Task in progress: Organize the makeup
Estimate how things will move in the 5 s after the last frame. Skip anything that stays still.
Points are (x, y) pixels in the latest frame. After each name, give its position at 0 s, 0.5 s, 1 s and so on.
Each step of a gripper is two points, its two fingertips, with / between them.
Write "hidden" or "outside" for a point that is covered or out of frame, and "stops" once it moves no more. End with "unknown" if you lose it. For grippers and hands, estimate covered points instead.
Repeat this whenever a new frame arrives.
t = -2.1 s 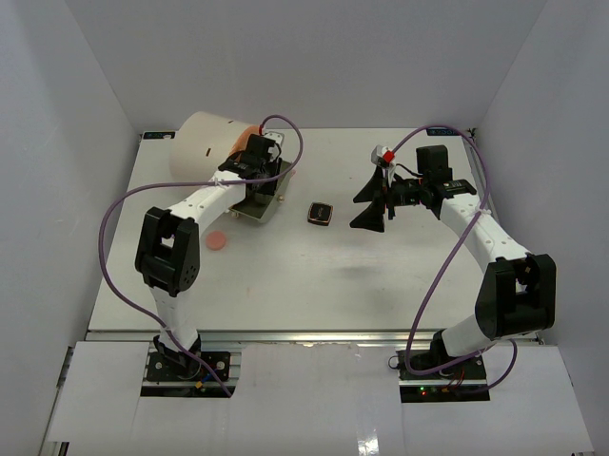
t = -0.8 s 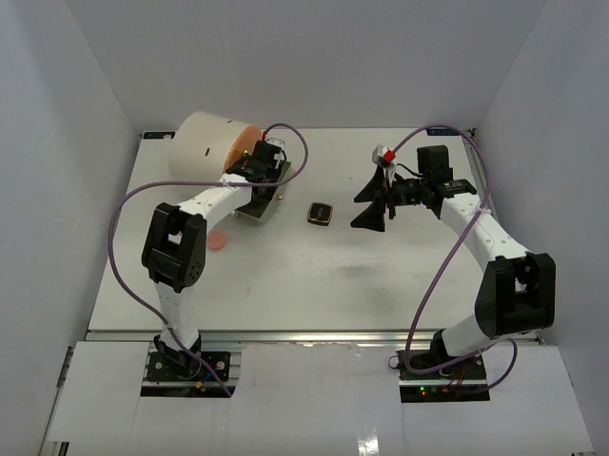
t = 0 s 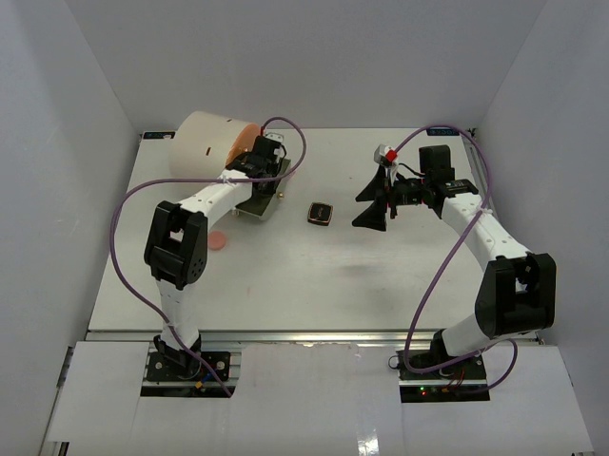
robot's left gripper: (258, 185)/(267, 187) (261, 166)/(271, 168) (265, 175)/(269, 175) (266, 181)/(267, 181) (265, 188)/(266, 188) (265, 183)/(268, 184) (259, 171)/(273, 174) (253, 178)/(272, 184) stops

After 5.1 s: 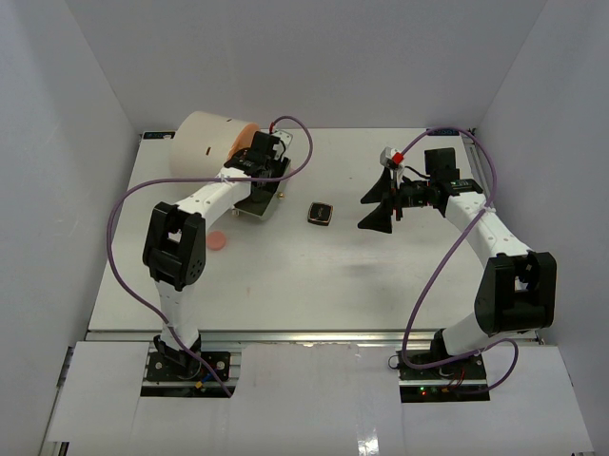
robot's left gripper: (255, 177)/(270, 183) (255, 177)/(270, 184) (257, 182)/(267, 187) (259, 181)/(269, 184) (261, 177)/(272, 176) (256, 184)/(266, 181) (251, 186)/(268, 180) (252, 173)/(269, 168) (234, 205)/(263, 204) (203, 218)/(237, 218) (193, 225)/(226, 224)
robot's right gripper: (357, 224)/(360, 201) (357, 224)/(361, 201) (357, 224)/(361, 201) (357, 224)/(361, 201) (358, 224)/(361, 201) (358, 223)/(361, 201) (359, 223)/(362, 201) (359, 224)/(362, 201) (354, 226)/(359, 204) (312, 231)/(320, 207) (310, 221)/(316, 197)

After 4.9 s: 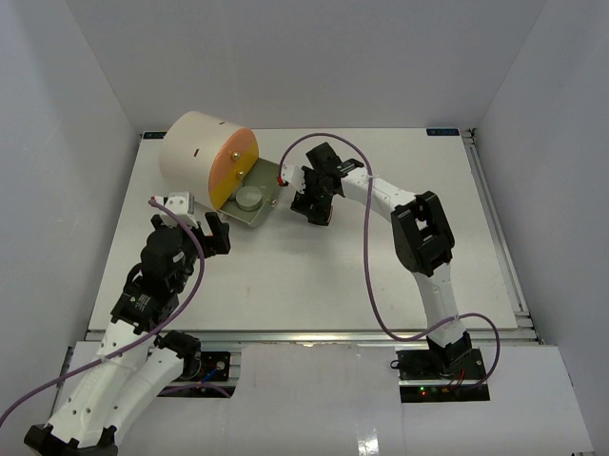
black square compact: (321, 214) (321, 214) (321, 214) (300, 205) (256, 193) (249, 189) (252, 202) stops
robot's left gripper: (193, 224)/(227, 224) (193, 225)/(226, 225) (193, 225)/(227, 225) (193, 225)/(227, 225) (192, 225)/(226, 225) (192, 226)/(226, 225) (200, 228)/(233, 227) (205, 247)/(235, 242) (201, 252)/(228, 240) (204, 251)/(227, 240) (203, 246)/(223, 237)
robot's right gripper: (310, 219)/(316, 195) (313, 226)/(318, 203) (318, 225)/(324, 202) (309, 223)/(314, 206) (244, 197)/(252, 175) (247, 187)/(259, 169) (252, 210)/(264, 187) (303, 218)/(305, 188) (332, 230)/(333, 200) stops

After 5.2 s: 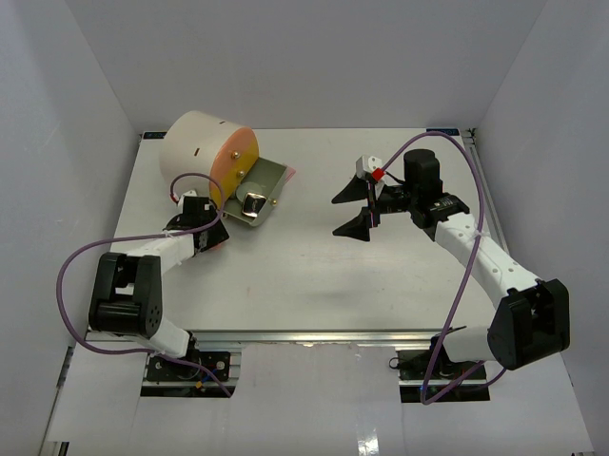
round pink puff: (216, 240) hidden hidden hidden (267, 190) (267, 190) (267, 189) (267, 189) (267, 189) (264, 185) (261, 183)
robot's left gripper: (202, 246)/(223, 237) (203, 249)/(221, 242) (231, 226)/(250, 221) (252, 173)/(272, 174) (250, 177)/(274, 182) (256, 171)/(285, 176) (201, 185)/(237, 189) (175, 221)/(211, 220) stops
robot's right gripper: (332, 231)/(331, 201) (332, 231)/(331, 202) (332, 231)/(331, 202) (335, 231)/(335, 202) (336, 230)/(336, 202) (327, 215)/(335, 193) (302, 178)/(324, 168) (297, 169)/(319, 163) (305, 184)/(315, 181) (277, 187)/(287, 182) (271, 184)/(281, 178)

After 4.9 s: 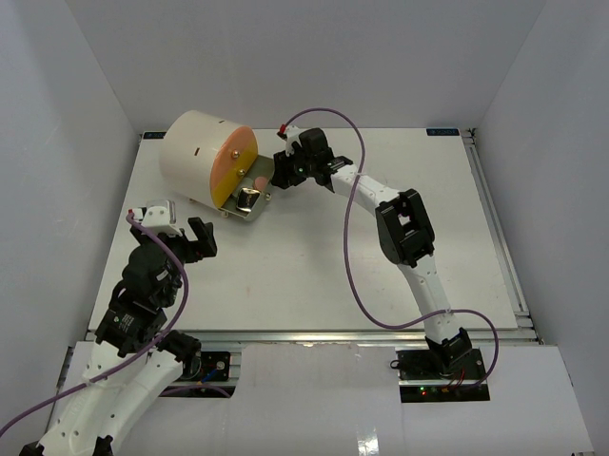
pink rectangular palette: hidden (284, 175) (284, 175) (284, 175) (284, 175) (285, 176) (286, 177) (293, 184) (313, 203) (320, 207) (321, 207)
robot's right gripper: (271, 183)/(281, 178) (280, 194)/(295, 180) (289, 172)/(307, 163) (287, 163)/(304, 158) (275, 160)/(292, 154) (276, 163)/(291, 157) (276, 168)/(292, 162) (284, 177)/(299, 171) (308, 202)/(325, 192) (313, 196)/(335, 184) (309, 210)/(334, 204)

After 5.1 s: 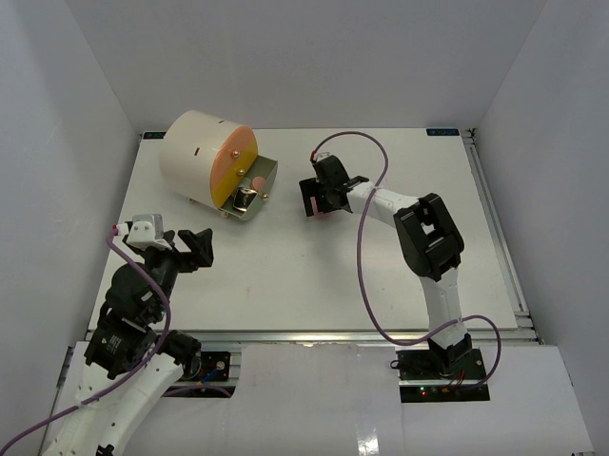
pink rectangular palette: (321, 207) (320, 208) (318, 204) hidden (254, 182) (252, 179) (252, 182) (252, 182) hidden hidden hidden
robot's left gripper: (174, 229)/(209, 228) (174, 229)/(209, 228) (174, 229)/(209, 228) (175, 229)/(210, 228) (175, 229)/(210, 228) (173, 229)/(208, 228) (173, 229)/(208, 228) (216, 224)/(247, 230) (273, 199)/(290, 204) (268, 210)/(276, 214) (250, 192)/(273, 205)
robot's right gripper: (309, 211)/(334, 204) (313, 212)/(333, 206) (310, 210)/(323, 200) (277, 176)/(275, 158) (273, 184)/(263, 172) (265, 177)/(255, 165) (267, 188)/(251, 168) (278, 164)/(281, 132) (326, 234)/(327, 223) (339, 232)/(340, 223) (342, 231)/(343, 222)

